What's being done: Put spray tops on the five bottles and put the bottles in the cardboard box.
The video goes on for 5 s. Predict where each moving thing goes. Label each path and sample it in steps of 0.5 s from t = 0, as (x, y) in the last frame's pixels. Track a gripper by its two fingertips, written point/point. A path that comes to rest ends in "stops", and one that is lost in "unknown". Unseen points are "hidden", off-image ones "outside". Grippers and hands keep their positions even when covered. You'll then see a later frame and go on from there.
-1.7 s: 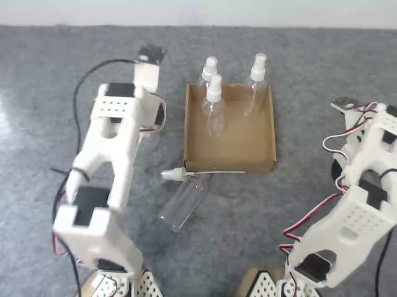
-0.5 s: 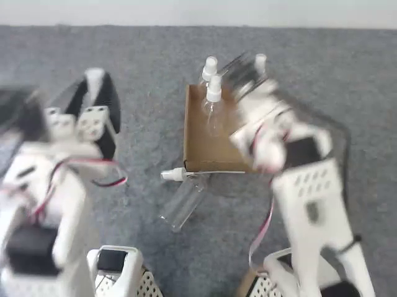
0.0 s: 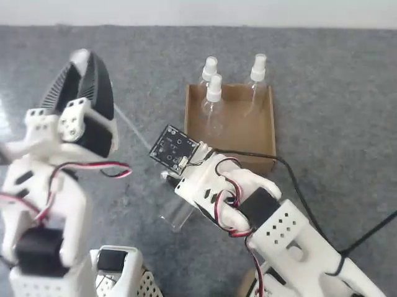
white spray top: (97, 84) (110, 89) (119, 91) (119, 90) (135, 103) (163, 127) (169, 130) (183, 112) (208, 85) (188, 92) (196, 93)
clear plastic bottle: (176, 167) (177, 169) (179, 171) (180, 171) (181, 170) (185, 166) (189, 159) (201, 144) (219, 125) (200, 130) (206, 128)
left gripper: (71, 60)/(92, 51) (88, 66)/(106, 58) (98, 69)/(115, 62) (98, 67)/(115, 60) (116, 81)/(133, 74) (147, 107)/(163, 103) (154, 116)/(172, 113) (148, 123)/(171, 124) (139, 135)/(168, 140) (151, 141)/(182, 159) (155, 142)/(190, 165)
right gripper: (165, 175)/(184, 156) (161, 174)/(183, 154) (159, 173)/(184, 153) (160, 174)/(185, 153) (162, 174)/(185, 153) (166, 171)/(189, 148) (169, 163)/(190, 139) (179, 141)/(203, 121) (195, 111)/(225, 99) (176, 119)/(208, 106) (183, 120)/(215, 106)

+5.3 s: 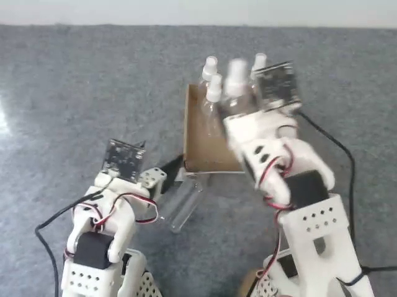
white spray top: (236, 80) (257, 85) (255, 93) (253, 96) (253, 96) (254, 96) (259, 96) (263, 95) (263, 102) stops
clear plastic bottle: (239, 113) (252, 116) (249, 121) (248, 123) (248, 123) (249, 122) (251, 122) (254, 121) (254, 124) stops
left gripper: (145, 141)/(184, 155) (99, 152)/(137, 152) (99, 151)/(136, 150) (99, 151)/(136, 150) (99, 151)/(136, 150) (99, 151)/(136, 150) (99, 151)/(136, 150) (99, 151)/(136, 150) (99, 151)/(137, 150) (89, 155)/(127, 155) (16, 127)/(50, 121)
right gripper: (218, 104)/(251, 92) (236, 98)/(269, 92) (237, 105)/(265, 101) (236, 106)/(264, 103) (236, 106)/(264, 103) (236, 106)/(266, 103) (240, 103)/(271, 102) (243, 100)/(276, 100) (249, 82)/(282, 80) (203, 144)/(239, 135) (165, 192)/(200, 193)

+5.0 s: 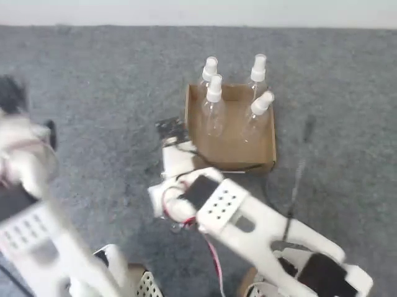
white spray top: (187, 174) (187, 174) (187, 174) (187, 174) (185, 173) (183, 172) (183, 175) (184, 179) (185, 181) (185, 183) (184, 192)
clear plastic bottle: (184, 202) (184, 202) (185, 202) (185, 203) (176, 196) (176, 203) (208, 204) (248, 202) (305, 195) hidden hidden
left gripper: (16, 127)/(50, 121) (6, 108)/(43, 101) (16, 106)/(53, 99) (25, 104)/(63, 97) (25, 104)/(63, 97) (25, 104)/(63, 97) (54, 114)/(94, 110) (90, 126)/(133, 125) (126, 149)/(168, 150) (139, 164)/(173, 161) (152, 174)/(171, 169)
right gripper: (165, 192)/(200, 193) (165, 199)/(200, 200) (167, 201)/(200, 202) (169, 203)/(201, 204) (161, 197)/(193, 202) (165, 198)/(190, 205) (197, 198)/(221, 200) (235, 196)/(260, 194) (299, 186)/(323, 184) (328, 181)/(350, 181) (328, 177)/(350, 177)

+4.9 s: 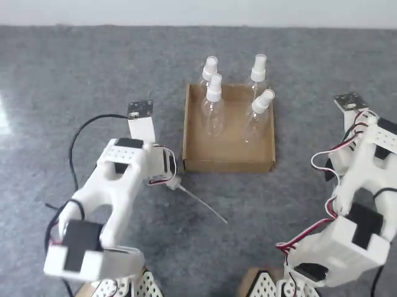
white spray top: (184, 191) (181, 200) (178, 209) (163, 209) (154, 206) (140, 179) (131, 165) (126, 158) (123, 155) stops
left gripper: (151, 173)/(171, 167) (157, 178)/(174, 174) (162, 182)/(177, 181) (155, 181)/(172, 183) (148, 182)/(163, 183) (139, 153)/(152, 155) (131, 137)/(145, 139) (125, 130)/(139, 132) (121, 126)/(135, 128) stops
right gripper: (328, 177)/(350, 178) (329, 175)/(351, 176) (331, 173)/(352, 174) (331, 172)/(353, 173) (332, 172)/(354, 173) (338, 157)/(359, 160) (340, 145)/(362, 149) (339, 135)/(365, 139) (343, 125)/(371, 129) (353, 116)/(383, 120) (356, 125)/(393, 131)

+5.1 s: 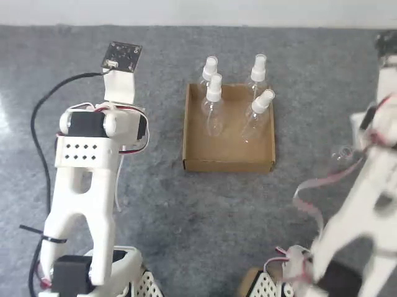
right gripper: (355, 133)/(394, 139) (316, 164)/(372, 167) (311, 163)/(372, 167) (314, 160)/(371, 165) (314, 161)/(365, 168) (323, 149)/(367, 157) (326, 147)/(361, 152) (324, 152)/(354, 155) (326, 151)/(351, 155) (328, 156)/(349, 160) (323, 139)/(344, 143)

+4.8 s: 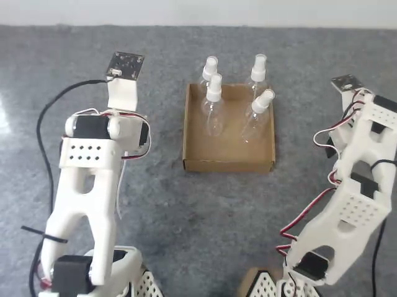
white spray top: (123, 162) (116, 145) (102, 112) (103, 94) (120, 102) (140, 113) (153, 125) (158, 130) (159, 133) (159, 121) (171, 82)
clear plastic bottle: hidden hidden hidden (177, 171) (179, 170) (181, 170) (183, 166) (183, 160) (184, 157) (187, 149) (194, 119)
left gripper: (122, 133)/(136, 135) (108, 110)/(125, 110) (82, 82)/(103, 73) (76, 68)/(99, 55) (97, 76)/(119, 65) (121, 89)/(142, 80) (134, 103)/(154, 96) (141, 110)/(161, 105) (140, 116)/(163, 113) (138, 100)/(168, 100) (122, 127)/(158, 129)
right gripper: (329, 155)/(349, 158) (313, 116)/(337, 120) (224, 156)/(245, 144) (167, 182)/(188, 161) (167, 178)/(189, 158) (170, 179)/(190, 158) (160, 166)/(180, 144) (155, 161)/(175, 138) (154, 158)/(173, 135) (160, 142)/(184, 126) (168, 108)/(195, 95)

